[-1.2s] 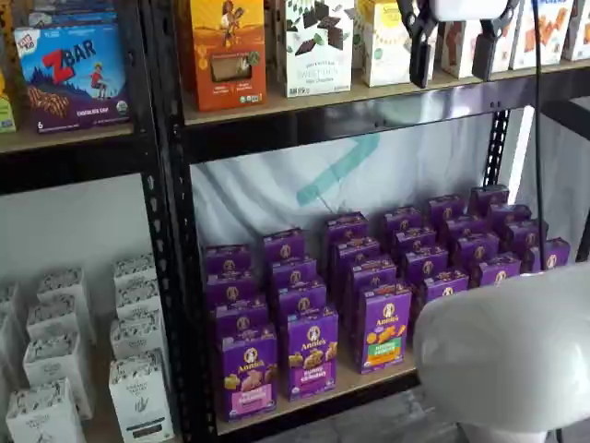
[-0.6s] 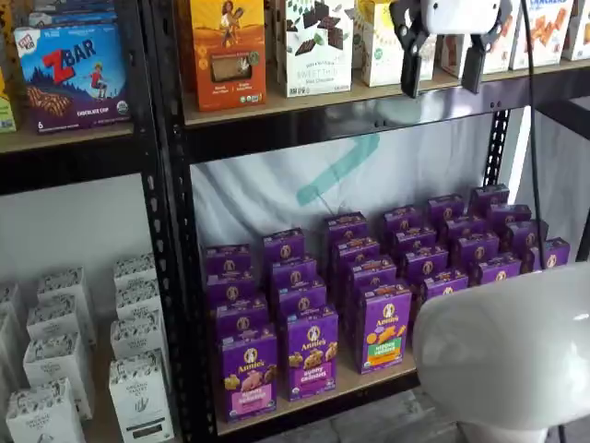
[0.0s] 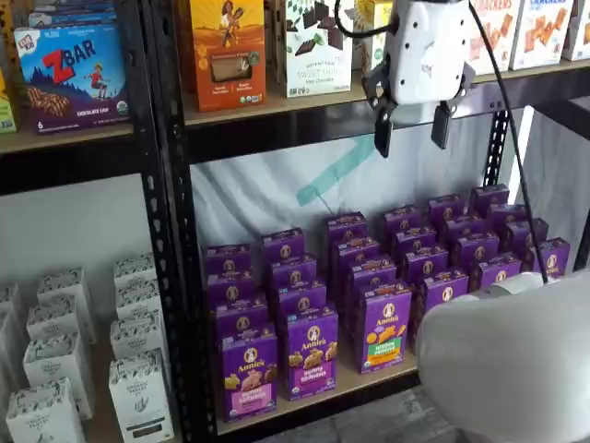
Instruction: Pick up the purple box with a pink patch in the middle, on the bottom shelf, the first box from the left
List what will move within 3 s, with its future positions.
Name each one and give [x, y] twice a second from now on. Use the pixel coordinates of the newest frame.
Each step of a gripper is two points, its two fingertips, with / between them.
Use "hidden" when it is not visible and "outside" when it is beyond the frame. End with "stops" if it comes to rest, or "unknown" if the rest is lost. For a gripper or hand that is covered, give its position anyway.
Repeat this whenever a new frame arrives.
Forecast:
white gripper with black fingers: [384, 157]/[442, 149] [363, 219]/[417, 207] [339, 279]/[389, 266] [318, 322]/[366, 309] [300, 340]/[346, 327] [281, 346]/[324, 333] [265, 341]/[308, 330]

